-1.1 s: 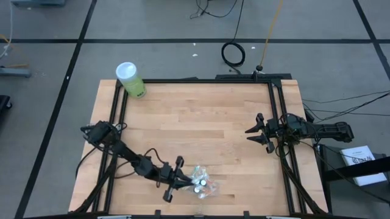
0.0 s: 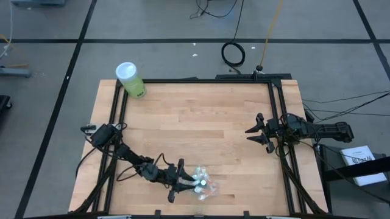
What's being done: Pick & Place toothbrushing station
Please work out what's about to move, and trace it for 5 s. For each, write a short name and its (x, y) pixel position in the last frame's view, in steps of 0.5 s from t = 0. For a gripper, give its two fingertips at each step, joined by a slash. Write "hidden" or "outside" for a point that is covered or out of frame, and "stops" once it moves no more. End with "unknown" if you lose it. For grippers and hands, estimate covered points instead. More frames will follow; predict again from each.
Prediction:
robot's left gripper: (197, 182)/(196, 187) (197, 179)/(193, 192) (195, 182)/(191, 196) (194, 186)/(189, 199) (193, 180)/(189, 194) (161, 147)/(156, 161) (154, 130)/(153, 142) (154, 122)/(153, 134) (154, 116)/(154, 128) stops

